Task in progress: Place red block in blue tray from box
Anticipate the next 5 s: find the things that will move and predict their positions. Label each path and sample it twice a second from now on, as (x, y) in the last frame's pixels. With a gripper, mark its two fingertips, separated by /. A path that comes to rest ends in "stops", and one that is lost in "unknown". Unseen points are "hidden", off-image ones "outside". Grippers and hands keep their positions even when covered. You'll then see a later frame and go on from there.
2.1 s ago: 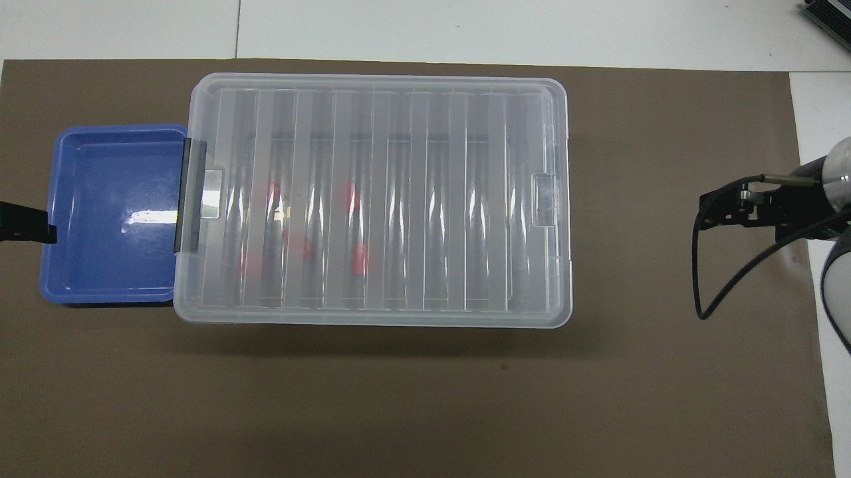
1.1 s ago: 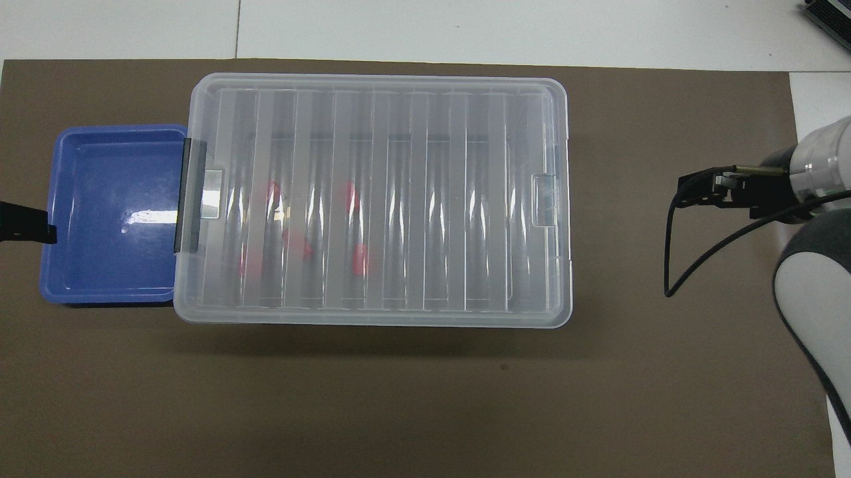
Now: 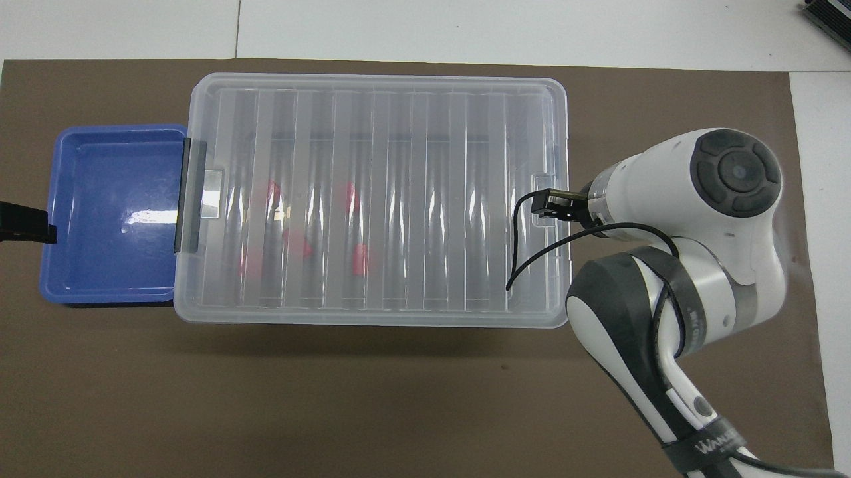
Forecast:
clear ribbed plastic lid: (376, 199) (377, 199) (396, 199) (442, 200) (477, 200) (508, 200) (519, 200) (527, 202) stops
red block: (298, 244) (298, 244) (298, 244) (298, 244) (298, 244) (298, 244) (298, 244) (298, 244) (298, 244) (298, 244) (271, 239)
robot's left gripper: (46, 234)/outside (46, 234)/outside (46, 234)/outside (48, 233)/outside (81, 216)/(5, 235) (192, 188)/(137, 225) (266, 203)/(221, 237) (287, 213)/(244, 242) (321, 228)/(280, 252) (317, 234)/(284, 253) (301, 243)/(286, 251)
robot's right gripper: (596, 219)/(545, 208) (600, 223)/(550, 216) (628, 217)/(577, 217) (671, 215)/(617, 219) (711, 211)/(657, 220) (740, 211)/(687, 222) (753, 211)/(699, 223) (762, 212)/(708, 223) (761, 216)/(704, 224) (739, 212)/(673, 208) (760, 215)/(688, 209)

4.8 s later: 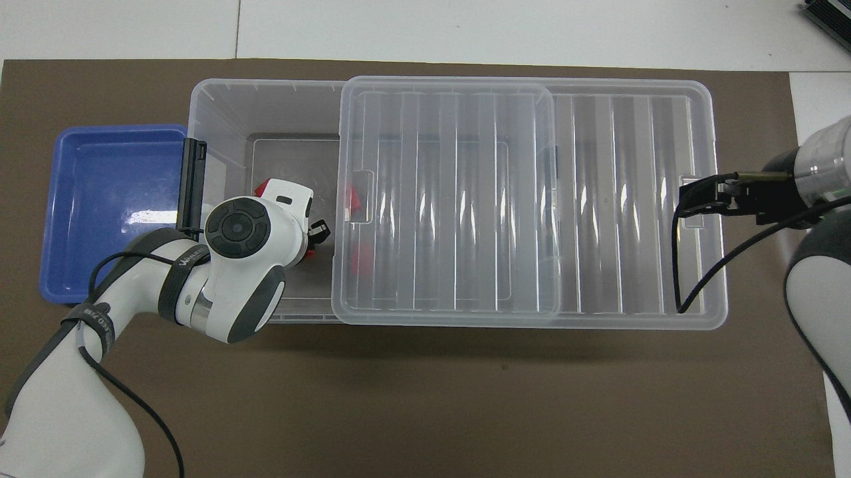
clear ribbed plastic lid: (528, 202) (528, 202) (528, 202) (528, 202) (528, 202) (528, 202) (528, 202) (497, 201) (444, 200) (402, 199) (381, 198)
red block: (299, 243) (210, 231) (86, 226) (24, 222) (69, 218) (111, 222) (120, 224) stops
robot's left gripper: (308, 241)/(292, 250) (250, 228)/(231, 238) (77, 220)/(50, 228) (36, 219)/(12, 222) (91, 224)/(71, 225) (122, 226)/(105, 227) (130, 225)/(98, 226) (78, 200)/(14, 202) (18, 221)/outside (84, 223)/(6, 218) (79, 221)/(0, 217)
robot's right gripper: (752, 213)/(681, 207) (763, 217)/(691, 211) (758, 212)/(707, 205) (745, 200)/(744, 200) (738, 201)/(737, 201) (727, 203)/(727, 203) (724, 204)/(724, 203) (694, 209)/(693, 209) (633, 220)/(633, 220) (591, 233)/(591, 233) (570, 235)/(570, 235)

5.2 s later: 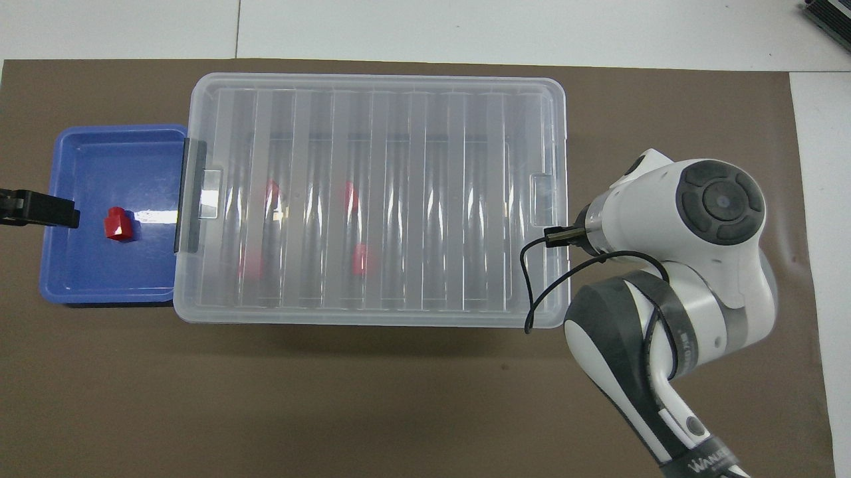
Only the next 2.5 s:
robot's left gripper: (70, 218)/outside (65, 214)/outside (87, 212)/(10, 207) (102, 212)/(26, 205) (110, 213)/(33, 204) (110, 214)/(34, 205)
robot's right gripper: (569, 235)/(568, 235) (586, 230)/(586, 230) (661, 235)/(629, 232) (725, 219)/(656, 213) (754, 224)/(683, 220) (752, 228)/(681, 224)

